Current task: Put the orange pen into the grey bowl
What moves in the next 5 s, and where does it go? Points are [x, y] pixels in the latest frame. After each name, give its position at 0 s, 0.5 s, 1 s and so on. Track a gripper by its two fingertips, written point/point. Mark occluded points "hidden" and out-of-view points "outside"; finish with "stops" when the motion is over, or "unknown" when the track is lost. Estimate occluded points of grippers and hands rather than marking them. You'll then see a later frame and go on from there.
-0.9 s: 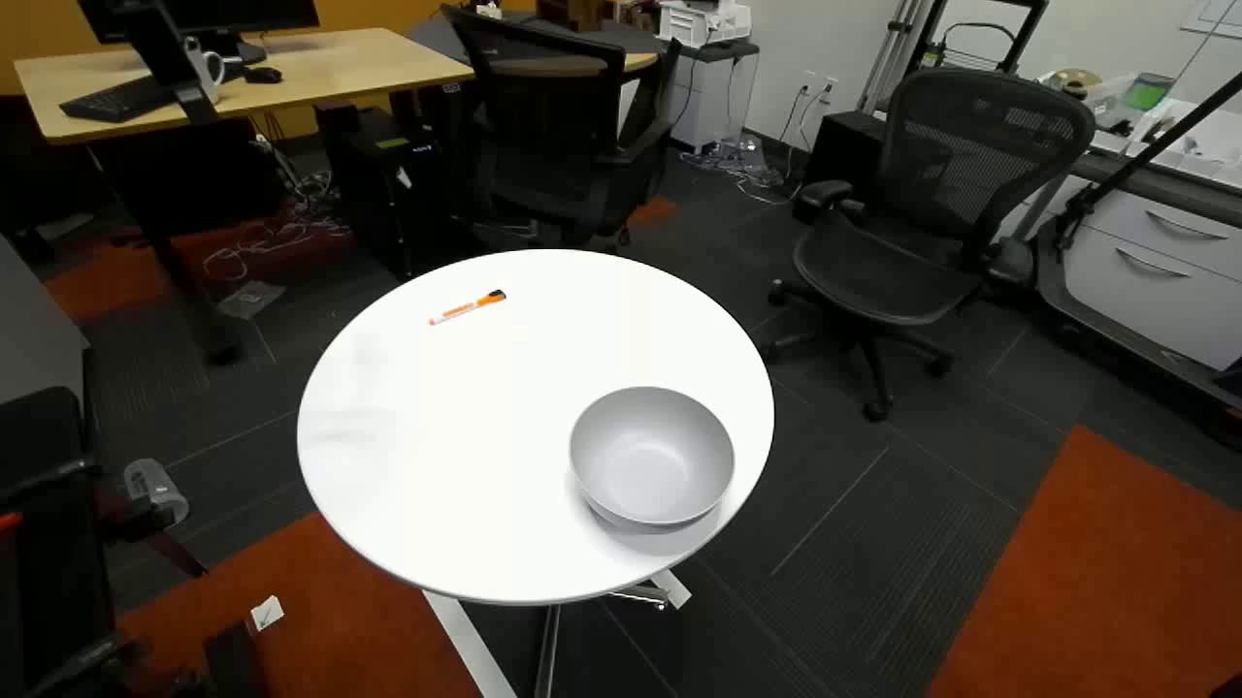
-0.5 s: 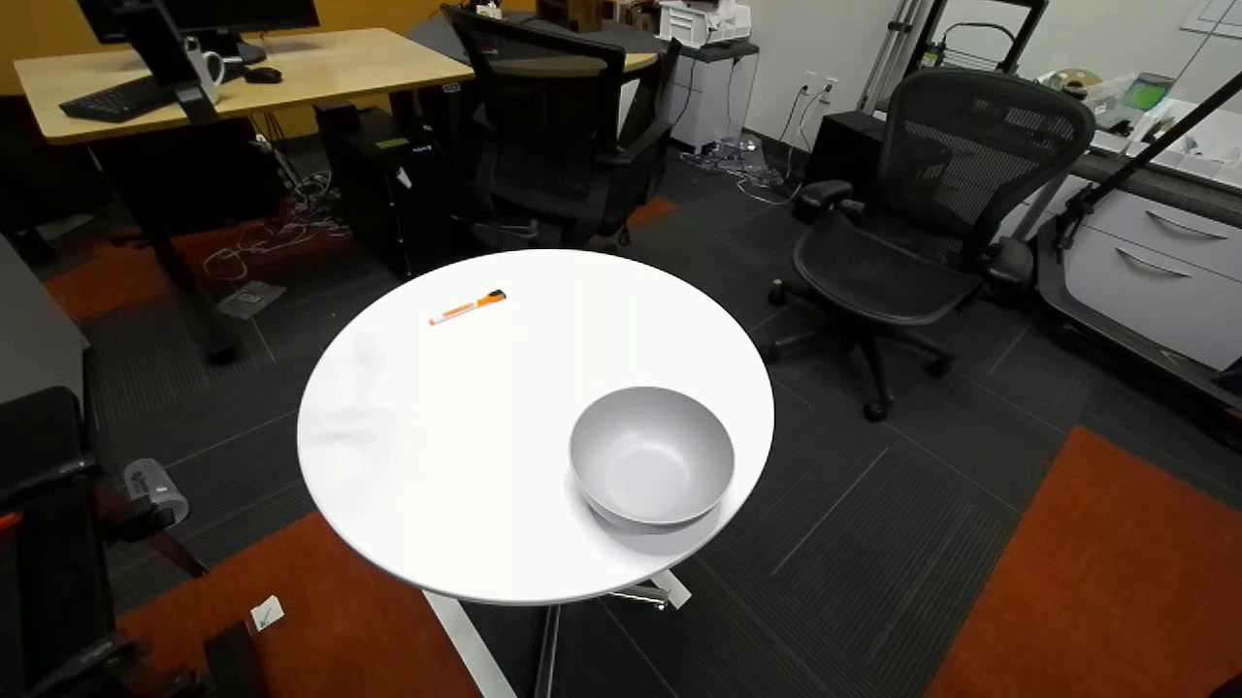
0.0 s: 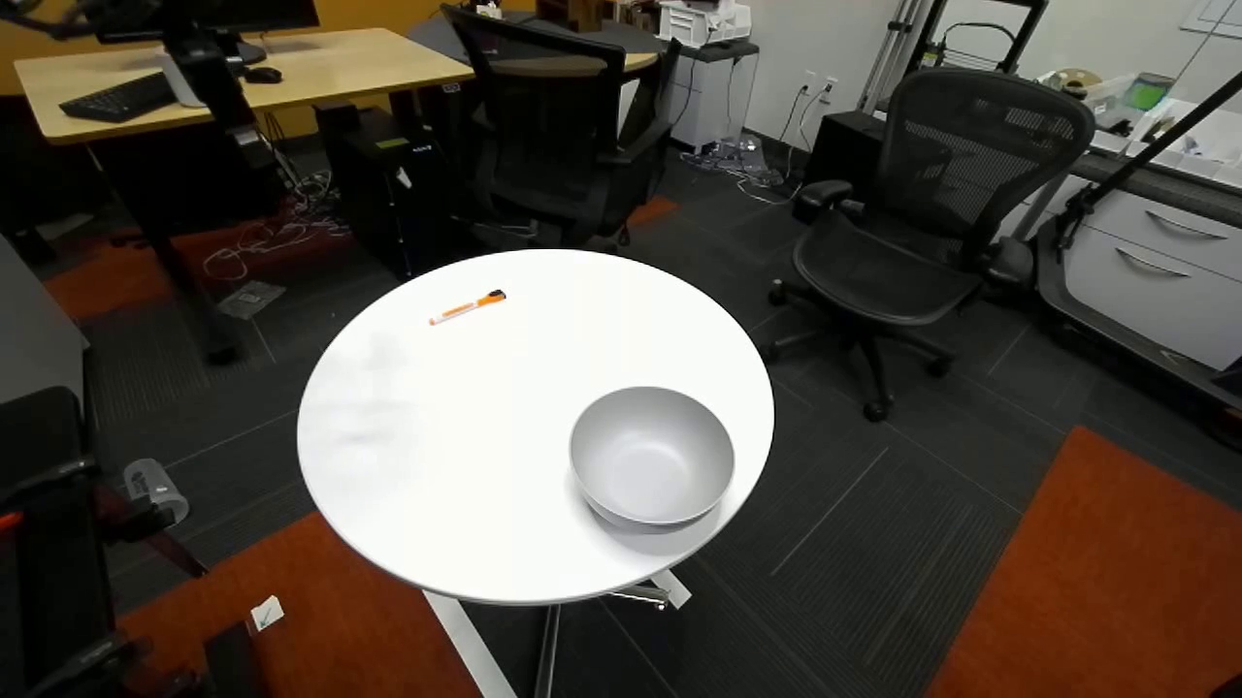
orange pen: [470, 306] [470, 306] [470, 306] [470, 306] [470, 306] [470, 306] [474, 306] [485, 295] [509, 274] [548, 279] [583, 310]
gripper: [267, 160]/[239, 120] [376, 245]/[346, 213] [445, 270]/[417, 239] [470, 284]/[442, 257] [489, 304]/[464, 276] [493, 311]/[476, 291] [490, 304]/[487, 300] [499, 282]/[497, 278] [522, 259]/[521, 254] [564, 281]/[566, 274] [604, 309]/[607, 301]

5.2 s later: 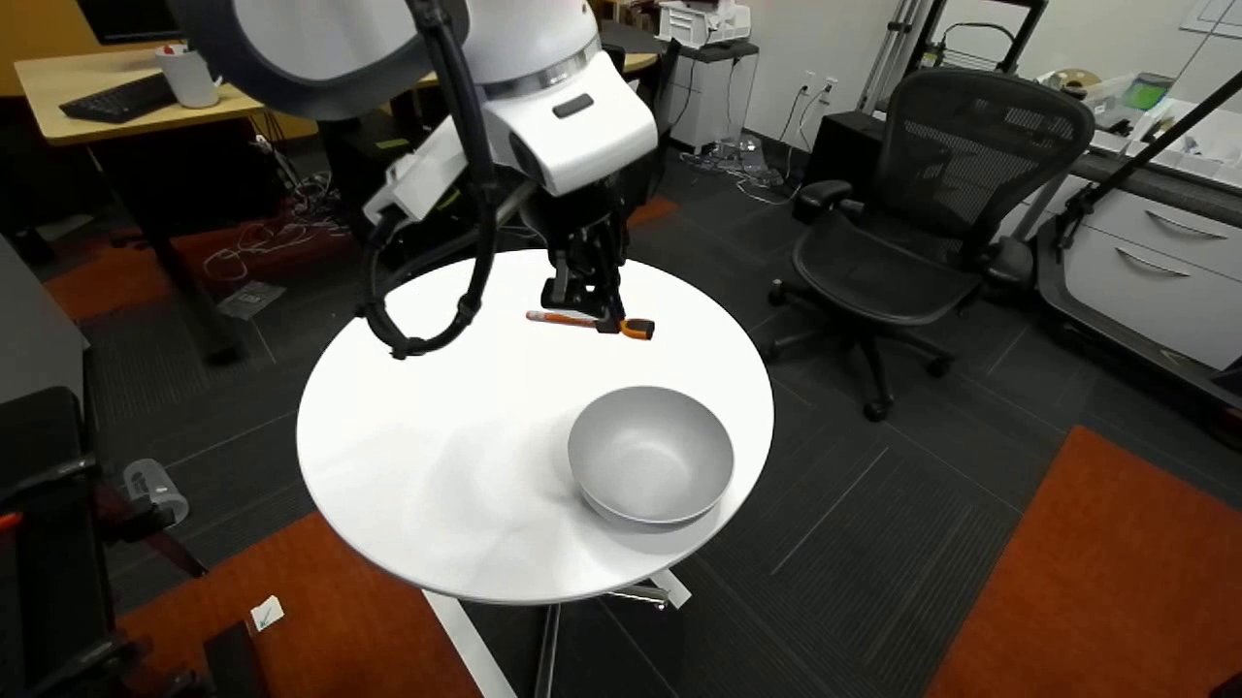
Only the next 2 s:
orange pen: [594, 324] [639, 367] [644, 410] [647, 452] [648, 483]
gripper: [613, 328]/[616, 319] [660, 375]/[663, 366] [679, 416]/[683, 407] [687, 437]/[700, 406] [681, 449]/[708, 382]

